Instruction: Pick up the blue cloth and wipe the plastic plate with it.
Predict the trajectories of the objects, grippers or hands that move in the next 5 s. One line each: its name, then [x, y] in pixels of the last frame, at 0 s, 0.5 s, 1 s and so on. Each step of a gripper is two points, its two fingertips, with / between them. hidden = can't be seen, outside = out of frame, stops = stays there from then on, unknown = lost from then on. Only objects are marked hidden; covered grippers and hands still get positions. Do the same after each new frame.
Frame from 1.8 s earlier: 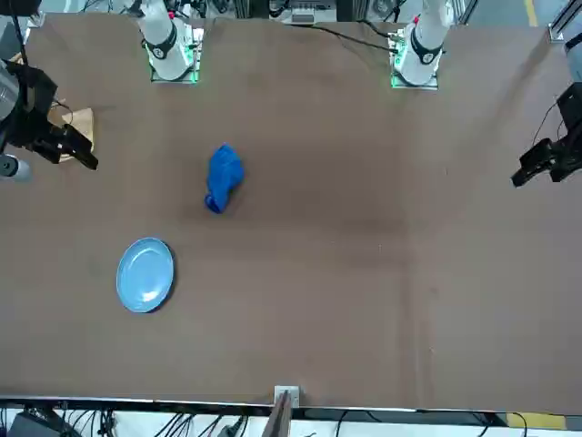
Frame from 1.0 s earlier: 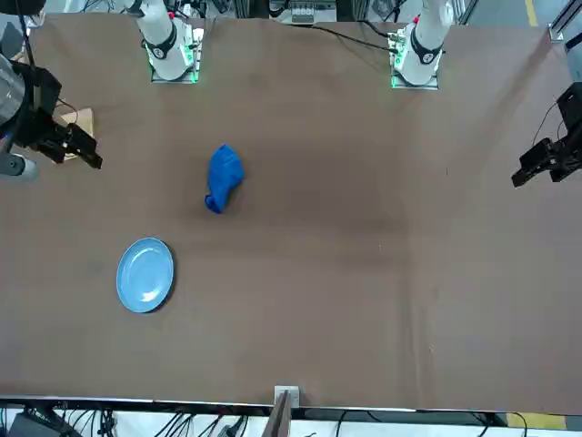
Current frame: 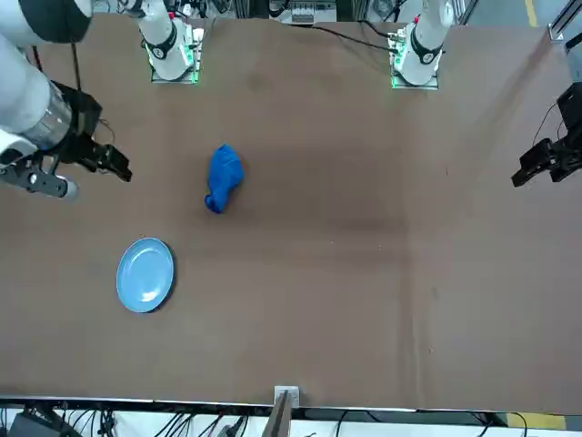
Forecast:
left gripper: [128, 181]/[132, 173] [146, 206]/[151, 199] [175, 221]/[183, 215] [192, 216]/[200, 211] [209, 211]/[217, 206] [226, 206]/[234, 202] [225, 202]/[236, 198] [224, 198]/[237, 194] [222, 197]/[236, 193] [222, 199]/[231, 195] [221, 201]/[227, 197]

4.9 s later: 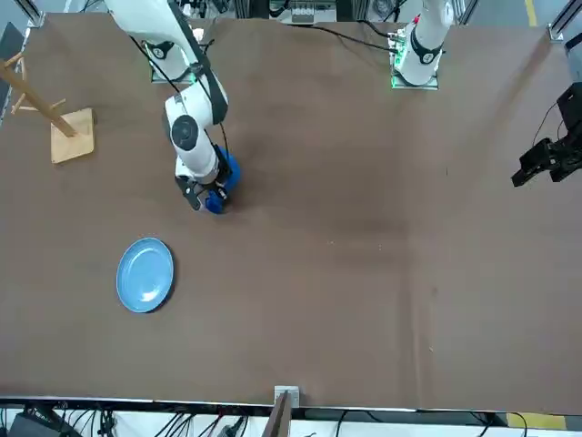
blue cloth: [222, 178] [221, 181] [220, 185] [208, 190] [184, 197] [155, 205] [132, 214] [125, 232] [123, 249] [122, 267] [125, 278]
left gripper: [221, 200]/[227, 197] [220, 202]/[227, 198] [220, 205]/[226, 201] [209, 209]/[216, 204] [185, 216]/[191, 210] [157, 224]/[162, 218] [135, 233]/[139, 227] [129, 248]/[133, 241] [126, 262]/[130, 254] [126, 279]/[129, 270] [129, 290]/[132, 281]

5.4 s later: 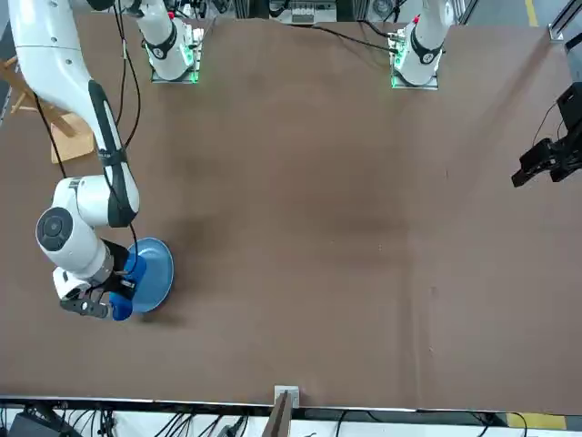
blue cloth: [128, 284] [130, 277] [135, 277] [137, 273] [140, 269] [143, 266] [156, 269] [154, 278] [148, 282] [143, 278] [147, 266]
left gripper: [132, 297]/[135, 288] [135, 288]/[138, 280] [138, 289]/[142, 281] [142, 284]/[146, 277] [146, 280]/[150, 272] [150, 275]/[154, 268] [163, 276]/[166, 269] [160, 287]/[164, 279] [153, 292]/[156, 284] [148, 287]/[151, 279] [154, 275]/[157, 267]

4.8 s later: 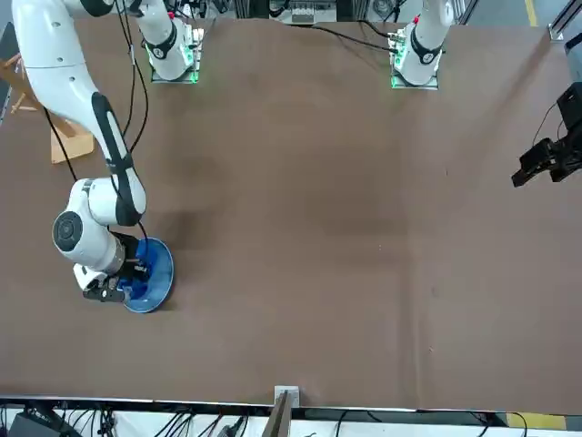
blue cloth: [141, 269] [154, 263] [159, 272] [154, 279] [144, 281] [144, 271] [155, 261] [160, 271] [155, 268] [150, 264] [145, 260]
left gripper: [147, 279]/[150, 270] [160, 270]/[164, 263] [166, 281]/[169, 273] [158, 291]/[161, 284] [150, 293]/[153, 285] [151, 281]/[154, 273] [163, 269]/[166, 262] [166, 279]/[169, 271] [162, 276]/[164, 269] [157, 274]/[159, 266] [152, 271]/[154, 264]

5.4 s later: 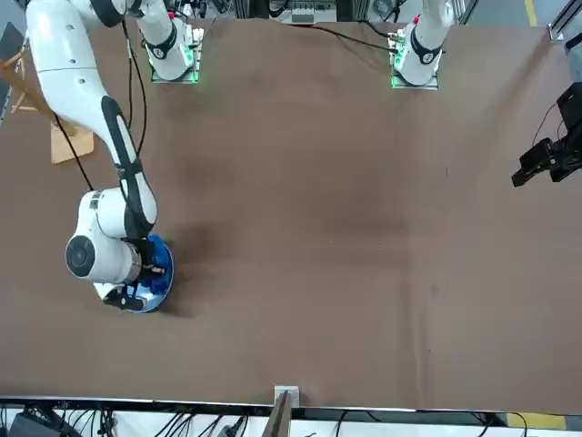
blue cloth: [158, 264] [153, 287] [140, 286] [138, 275] [140, 264] [149, 255] [165, 244] [180, 233] [198, 212] [211, 185] [218, 174]
left gripper: [164, 276]/[166, 269] [156, 297]/[158, 290] [144, 299]/[145, 290] [140, 288]/[142, 280] [141, 279]/[143, 271] [149, 271]/[151, 264] [164, 261]/[167, 254] [179, 251]/[182, 244] [199, 231]/[203, 224] [216, 204]/[219, 197] [225, 189]/[228, 182]

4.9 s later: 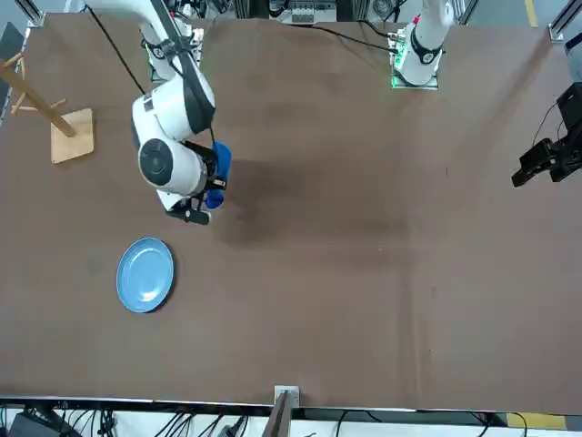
left gripper: [225, 189]/[227, 182] [226, 188]/[229, 181] [228, 186]/[230, 179] [229, 188]/[232, 180] [229, 196]/[234, 188] [207, 208]/[212, 198] [163, 221]/[166, 209] [118, 234]/[121, 219] [102, 209]/[105, 197] [85, 184]/[90, 174] [81, 168]/[85, 160]

